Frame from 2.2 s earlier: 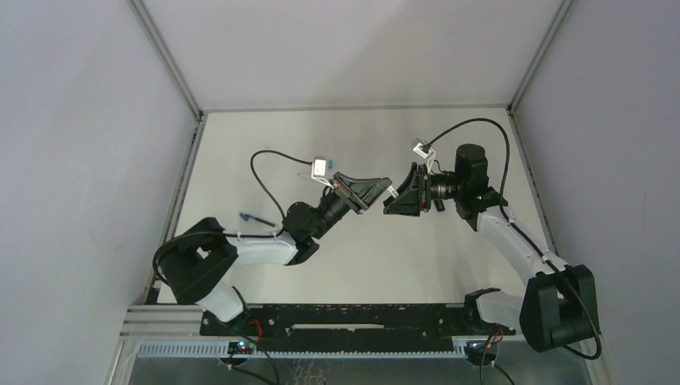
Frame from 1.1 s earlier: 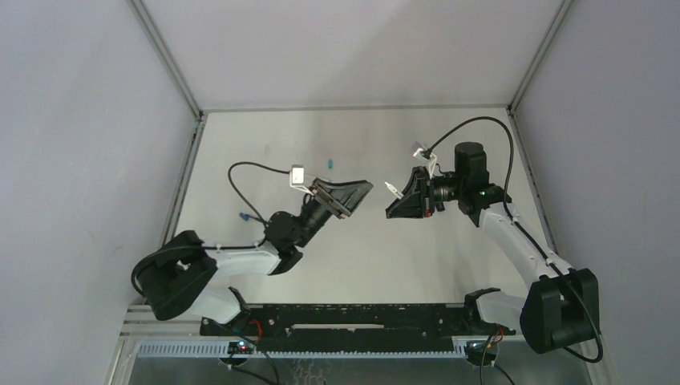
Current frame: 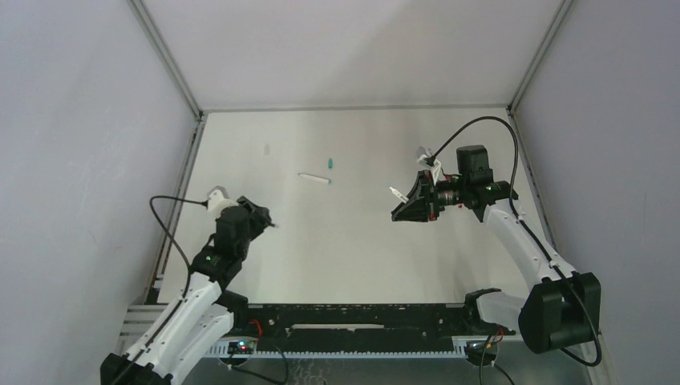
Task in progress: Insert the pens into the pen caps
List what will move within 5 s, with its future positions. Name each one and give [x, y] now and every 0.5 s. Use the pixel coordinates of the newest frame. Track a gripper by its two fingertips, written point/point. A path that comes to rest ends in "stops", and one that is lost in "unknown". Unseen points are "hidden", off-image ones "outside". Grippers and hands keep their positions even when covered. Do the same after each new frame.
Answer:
white pen with blue tip: [407, 201] [408, 200] [408, 200] [409, 199] [410, 198] [414, 197] [419, 194] stops
blue pen cap: hidden hidden [244, 217] [243, 220] [242, 224] hidden hidden [342, 223] [340, 225] stops
robot's left gripper: [253, 218]/[265, 208] [236, 229]/[242, 222] [235, 220]/[241, 213] [238, 220]/[242, 217] [239, 221]/[239, 221] [257, 219]/[257, 219] [338, 215]/[338, 215] [346, 222]/[346, 223] [340, 222]/[344, 227] [336, 209]/[336, 209] [341, 231]/[341, 231]
robot's right gripper: [393, 217]/[393, 214] [394, 216]/[394, 213] [394, 216]/[394, 213] [394, 216]/[394, 213] [395, 216]/[394, 213] [398, 213]/[397, 210] [403, 209]/[403, 206] stops

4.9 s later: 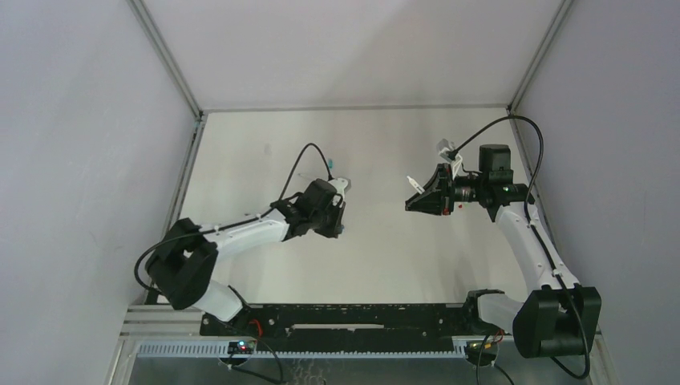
robot's left gripper: [341, 230]/[341, 230] [337, 235]/[337, 235] [338, 224]/[338, 224] [332, 213]/[332, 213] [294, 176]/[320, 179] [318, 210]/[341, 210] [332, 219]/[346, 219] [338, 220]/[346, 221] [340, 221]/[345, 222] [343, 223]/[345, 223] [338, 226]/[340, 226]

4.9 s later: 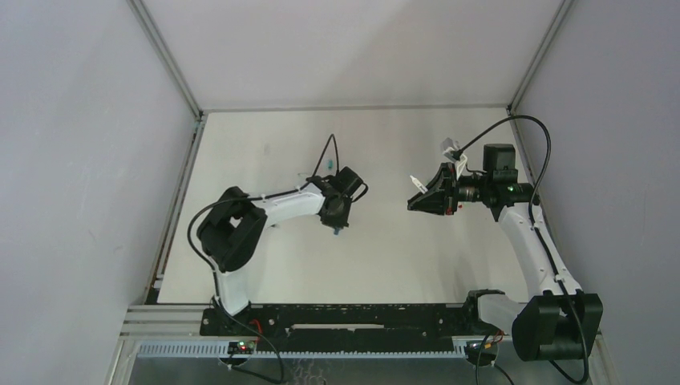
white pen with blue tip: [426, 191] [412, 196] [406, 195] [404, 193] stops
blue pen cap: [337, 230] [347, 206] [356, 181] [364, 170] [372, 169] [376, 172] stops
robot's left gripper: [338, 226]/[340, 227] [344, 206]/[345, 206] [353, 171]/[353, 170] [362, 161]/[363, 160] [368, 164]/[368, 163] [372, 167]/[373, 166] stops
robot's right gripper: [409, 205]/[409, 203] [397, 212]/[397, 209] [392, 208]/[393, 206] [388, 206]/[389, 203] stops

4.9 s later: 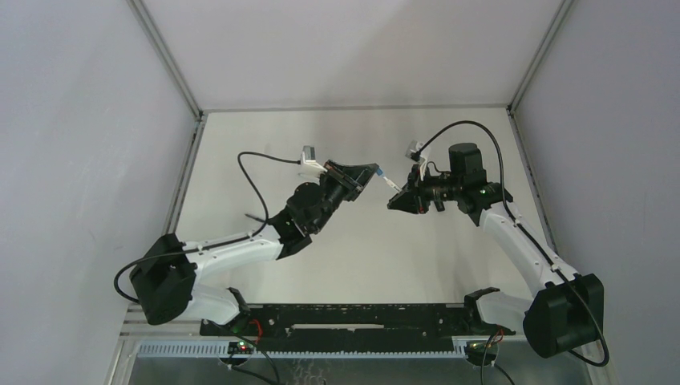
white pen with blue tip: [402, 191] [402, 191] [408, 190] [414, 187] [414, 187] [414, 187] [413, 192] stops
blue pen cap: [378, 171] [380, 172] [391, 172] [399, 167] [398, 167] [398, 167] [397, 174] [396, 179] [396, 178] [400, 177] [402, 177]
robot's left gripper: [374, 166]/[374, 165] [376, 167]/[377, 167] [386, 169]/[386, 169] [394, 164]/[395, 164] [398, 174]/[399, 174] [378, 183]/[384, 188] [382, 156]/[386, 162] [393, 163]/[396, 166] [398, 167]/[398, 167] [404, 168]/[404, 168] [408, 171]/[408, 171]

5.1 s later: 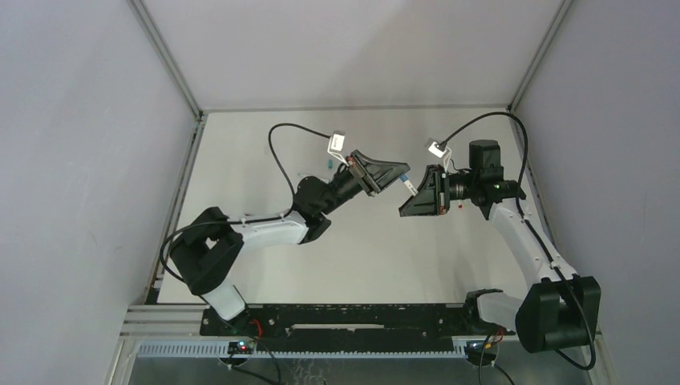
blue pen cap: [403, 177] [408, 173] [401, 173] [404, 169] [412, 173] [417, 179] [418, 185] [418, 185] [418, 185] hidden hidden
robot's left gripper: [408, 171]/[408, 171] [414, 168]/[414, 168] [392, 196]/[398, 202] [330, 191]/[352, 204] [291, 205]/[319, 207] [288, 203]/[316, 204] [287, 203]/[315, 203] [285, 195]/[308, 189] [301, 168]/[313, 161] [306, 176]/[317, 170] [309, 180]/[320, 174]
robot's right gripper: [400, 211]/[399, 209] [402, 205]/[403, 203] [398, 206]/[398, 203] [406, 194]/[407, 192] [416, 203]/[419, 202] [422, 205]/[427, 204] [422, 205]/[429, 204] [423, 183]/[431, 179] [409, 182]/[420, 170] stops

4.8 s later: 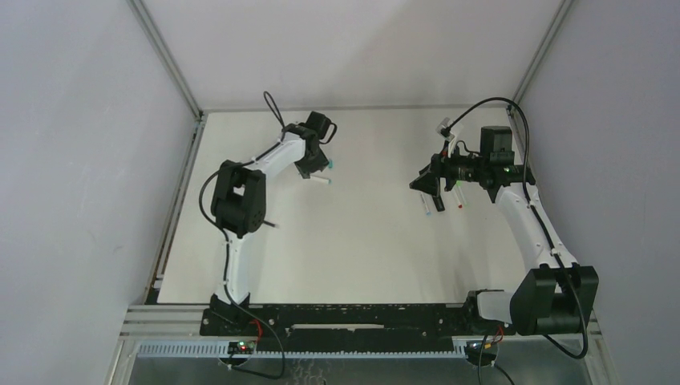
white pen with teal tip: [315, 178] [313, 181] [314, 186] [331, 194] [347, 203] [379, 200] [388, 199] [390, 200] [392, 208] [393, 214] [394, 215]
robot's left gripper: [309, 176]/[320, 170] [312, 184]/[320, 180] [315, 192]/[317, 191] [317, 215]/[319, 215] [347, 207]/[348, 207] [383, 205]/[384, 206] [388, 204]/[389, 205] [389, 201]/[391, 202] [366, 193]/[375, 206] [375, 194]/[381, 204] [387, 195]/[390, 200]
robot's right gripper: [411, 185]/[420, 173] [411, 185]/[420, 174] [411, 186]/[420, 175] [407, 194]/[414, 184] [393, 205]/[397, 196] [386, 196]/[392, 191] [385, 191]/[389, 190] [385, 193]/[385, 193] [386, 202]/[386, 202] [387, 213]/[387, 213] [387, 214]/[387, 214]

